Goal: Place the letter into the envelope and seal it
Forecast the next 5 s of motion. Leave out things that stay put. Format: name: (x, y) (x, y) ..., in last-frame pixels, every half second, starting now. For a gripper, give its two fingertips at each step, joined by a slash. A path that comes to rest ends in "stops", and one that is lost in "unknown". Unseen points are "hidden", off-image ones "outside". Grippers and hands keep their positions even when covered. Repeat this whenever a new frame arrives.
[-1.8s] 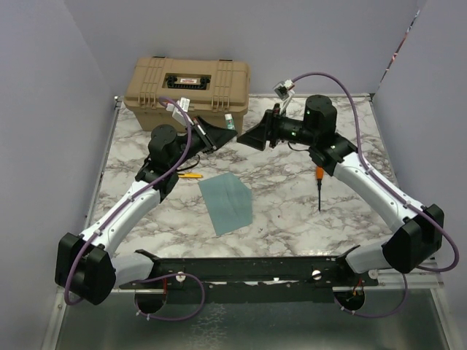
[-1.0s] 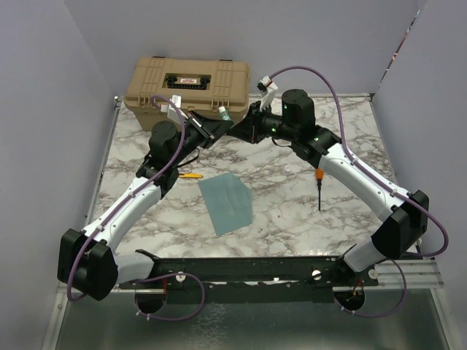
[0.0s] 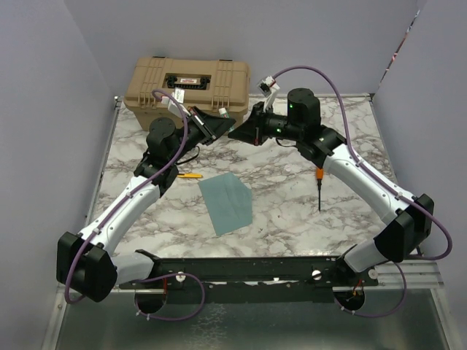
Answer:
green and white glue stick: (227, 119) (221, 111) (215, 104) (217, 102) (219, 102) (221, 102) (217, 102) (216, 104) stops
robot's left gripper: (231, 119)/(232, 119) (235, 113)/(236, 113) (221, 100)/(222, 100) (223, 98)/(224, 97) (226, 100)/(227, 100) (226, 99)/(226, 99) (229, 103)/(230, 104) (222, 100)/(222, 100) stops
robot's right gripper: (231, 134)/(231, 134) (237, 128)/(237, 128) (242, 114)/(243, 113) (233, 119)/(243, 105) (222, 111)/(227, 104) (227, 110)/(227, 109) (231, 115)/(229, 116) (231, 131)/(236, 117) (219, 118)/(226, 103) (218, 120)/(221, 113) (222, 118)/(222, 118)

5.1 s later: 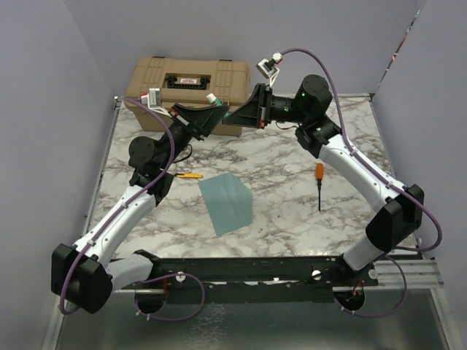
green and white glue stick: (220, 106) (225, 109) (218, 105) (216, 105) (216, 105) (217, 104) (219, 103) (223, 107) (218, 103) (218, 97) (221, 97)
robot's left gripper: (225, 104)/(225, 104) (230, 106)/(231, 106) (224, 102)/(225, 102) (223, 101)/(223, 102) (223, 102)/(223, 102) (223, 101)/(224, 101) (224, 99)/(224, 100) (231, 104)/(231, 105) (225, 99)/(225, 99) (225, 93)/(224, 92) (229, 94)/(228, 93)
robot's right gripper: (224, 119)/(224, 119) (233, 119)/(230, 121) (234, 121)/(236, 111) (227, 117)/(235, 103) (222, 119)/(230, 103) (223, 115)/(227, 108) (228, 110)/(228, 110) (234, 116)/(234, 117) (249, 110)/(255, 94) (226, 117)/(239, 90) (222, 108)/(229, 96)

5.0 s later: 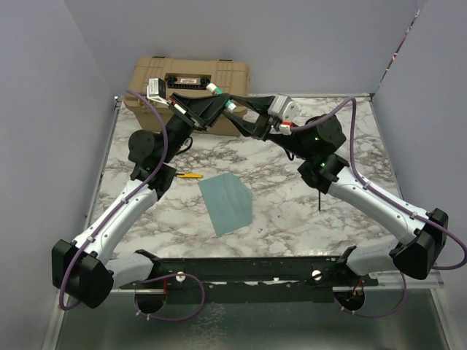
green and white glue stick: (221, 97) (225, 97) (233, 103) (239, 111) (240, 118) (237, 117) (238, 112) (240, 110) (245, 132) hidden hidden
robot's left gripper: (229, 94)/(228, 93) (234, 92)/(231, 86) (236, 103)/(235, 95) (240, 110)/(238, 103) (238, 116)/(238, 113) (235, 115)/(235, 113) (235, 114)/(234, 111) (227, 126)/(231, 113) (202, 168)/(211, 161) (214, 188)/(216, 187) (221, 192)/(221, 192)
robot's right gripper: (222, 109)/(229, 96) (228, 95)/(231, 91) (238, 108)/(241, 104) (246, 115)/(248, 112) (243, 123)/(245, 119) (232, 127)/(235, 116) (231, 116)/(232, 112) (237, 105)/(239, 102) (240, 132)/(242, 130) (235, 191)/(237, 189) (233, 197)/(236, 195)

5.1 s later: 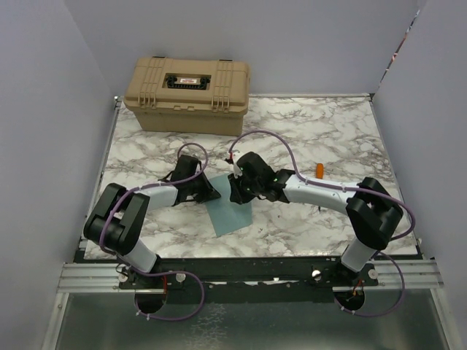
teal paper envelope: (227, 203) (226, 204) (226, 207) (225, 210) (226, 218) (223, 221) stops
robot's left gripper: (220, 195)/(220, 195) (216, 202)/(216, 202) (215, 208)/(215, 208) (214, 210)/(214, 210) (213, 211)/(213, 211) (213, 211)/(213, 211) (212, 205)/(212, 205) (208, 226)/(208, 226) stops
robot's right gripper: (232, 198)/(235, 196) (228, 199)/(231, 197) (226, 197)/(229, 195) (224, 203)/(227, 201) (228, 213)/(230, 211) (225, 217)/(228, 215) (224, 209)/(227, 207) (223, 215)/(225, 213) (221, 219)/(223, 216) (224, 208)/(227, 206) (222, 214)/(224, 212)

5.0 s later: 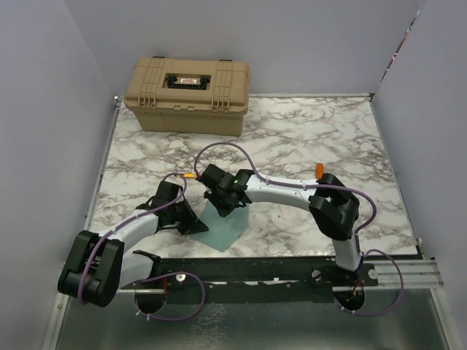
robot's right gripper: (222, 214)/(224, 211) (221, 217)/(223, 214) (227, 207)/(230, 204) (219, 224)/(221, 221) (228, 216)/(231, 214) (225, 208)/(228, 206) (222, 217)/(224, 214) (228, 204)/(231, 202) (216, 218)/(218, 216) (223, 211)/(226, 208) (226, 201)/(229, 199)

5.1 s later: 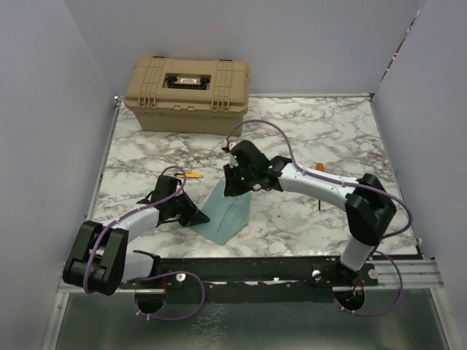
green and white glue stick: hidden hidden (273, 179) (274, 178) (273, 182) (266, 189) (261, 191) (262, 191) (264, 190) (264, 190) hidden
teal paper envelope: (223, 213) (223, 213) (223, 213) (223, 213) (223, 213) (224, 213) (237, 213) (237, 213) (238, 212) (235, 211) (233, 209)
robot's left gripper: (209, 219)/(209, 219) (205, 207)/(216, 196) (197, 200)/(215, 189) (191, 205)/(210, 196) (192, 203)/(211, 195) (201, 207)/(213, 202) (216, 216)/(225, 212) (217, 216)/(225, 213) (218, 218)/(220, 217) stops
robot's right gripper: (228, 192)/(230, 191) (251, 176)/(253, 177) (269, 174)/(270, 176) (270, 173)/(272, 177) (276, 176)/(284, 186) (281, 181)/(289, 187) (272, 195)/(277, 198) (274, 210)/(276, 211) (263, 211)/(265, 212) (251, 207)/(252, 208) (241, 206)/(242, 207)

